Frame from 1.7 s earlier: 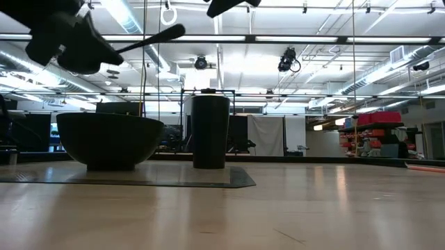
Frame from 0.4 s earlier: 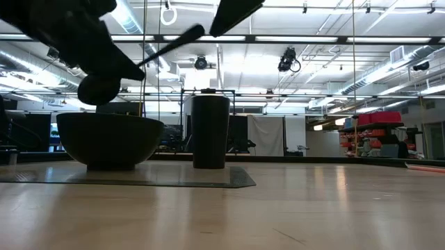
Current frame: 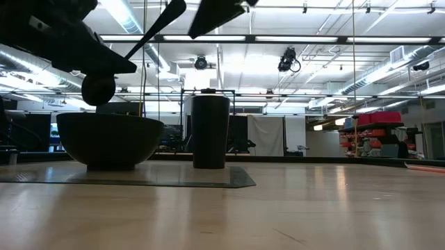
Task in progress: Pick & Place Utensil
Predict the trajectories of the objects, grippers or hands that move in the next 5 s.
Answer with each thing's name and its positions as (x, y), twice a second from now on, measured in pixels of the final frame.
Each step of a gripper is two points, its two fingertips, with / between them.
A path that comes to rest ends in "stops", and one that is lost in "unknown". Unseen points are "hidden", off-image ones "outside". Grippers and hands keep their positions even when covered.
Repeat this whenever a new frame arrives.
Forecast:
black ladle: (129, 55) (131, 55) (128, 54) (129, 59) (131, 65) (132, 70) (138, 74) (137, 94) (135, 105) (137, 112) (138, 116)
robot's left gripper: (135, 67)/(135, 67) (136, 68)/(135, 68) (134, 68)/(134, 68) (133, 68)/(132, 67) (134, 55)/(127, 48) (123, 15)/outside (123, 15)/outside (124, 21)/(117, 7) (122, 18)/(112, 3) (121, 20)/(112, 6) (121, 21)/(112, 7)
robot's right gripper: (190, 37)/(197, 34) (168, 27)/(174, 27) (165, 20)/(167, 20) (162, 19)/(162, 19) (167, 25)/(167, 25) (163, 38)/(163, 38) (165, 52)/(165, 52) (158, 63)/(158, 63) (155, 86)/(155, 86) (155, 89)/(154, 87) (158, 90)/(154, 84)

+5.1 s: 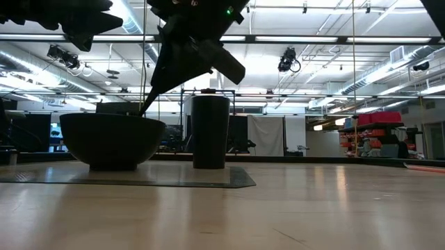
robot's left gripper: (121, 21)/(112, 7) (121, 21)/(112, 7) (121, 21)/(112, 7) (116, 31)/(104, 15) outside outside outside outside outside outside (63, 76)/(63, 76)
robot's right gripper: (159, 91)/(155, 85) (164, 97)/(159, 92) (166, 98)/(159, 90) (162, 59)/(153, 47) (221, 18)/(217, 14) outside/(210, 0) outside outside/(207, 1) outside (227, 8)/(221, 11) (266, 48)/(255, 48)

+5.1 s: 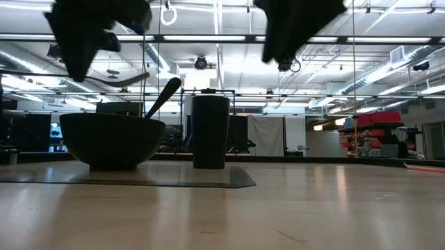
slim dark utensil: (73, 77) (85, 98) (81, 117) (80, 129) (87, 132) (94, 131) (97, 131) stops
large dark bowl: (113, 141) (113, 141) (113, 141) (109, 140) (113, 141) (120, 141) stops
robot's left gripper: (76, 81)/(75, 80) (96, 102)/(95, 101) (97, 113)/(97, 113) (92, 130)/(91, 130) (100, 132)/(100, 132) (111, 132)/(110, 132) (114, 130)/(111, 130) (126, 88)/(121, 86) (166, 49)/(163, 42) (155, 70)/(151, 63) (154, 69)/(150, 62)
robot's right gripper: (276, 65)/(264, 64) (288, 102)/(275, 98) (285, 101)/(273, 97) (276, 97)/(265, 93) (272, 95)/(261, 92) (269, 94)/(258, 91) (269, 94)/(259, 91) (309, 78)/(304, 76) (376, 132)/(383, 129) (403, 152)/(403, 147) (431, 162)/(424, 158)

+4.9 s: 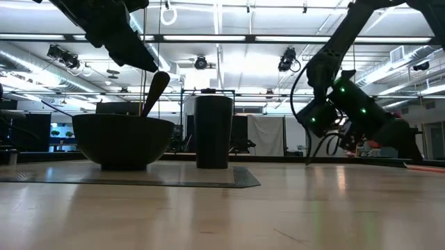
red straw: (434, 169) (429, 169) (424, 170) (419, 171) (407, 172) (407, 172) (408, 172) (392, 148) (343, 96) (229, 19) (216, 52)
robot's left gripper: (155, 69)/(151, 62) (155, 69)/(151, 62) (155, 69)/(151, 62) (155, 69)/(151, 62) (145, 71)/(139, 64) (144, 70)/(138, 64) (144, 70)/(138, 64) (143, 71)/(136, 65) (145, 71)/(139, 66) stops
robot's right gripper: (425, 162)/(419, 158) (440, 165)/(429, 161) (439, 171)/(426, 166) (404, 171)/(394, 167) (381, 156)/(374, 155) (387, 176)/(387, 172) (391, 180)/(391, 178) (368, 160)/(369, 159) (273, 40)/(274, 42) outside (211, 32)/(213, 33)

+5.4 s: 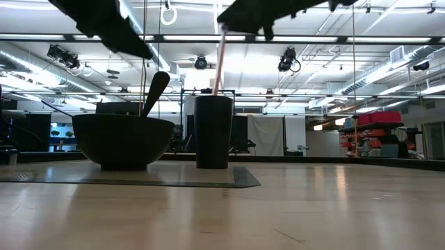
red straw: (216, 91) (232, 101) stops
robot's left gripper: (149, 59)/(145, 53) (149, 49)/(145, 42) (132, 49)/(128, 41) (112, 25)/(102, 15) (115, 42)/(108, 34) (115, 50)/(108, 44) (117, 42)/(112, 33) stops
robot's right gripper: (216, 20)/(221, 27) (263, 8)/(263, 14) outside (333, 15)/(330, 19) (341, 26)/(338, 30) (328, 46)/(327, 49) (339, 54)/(337, 56) (343, 47)/(341, 49) stops

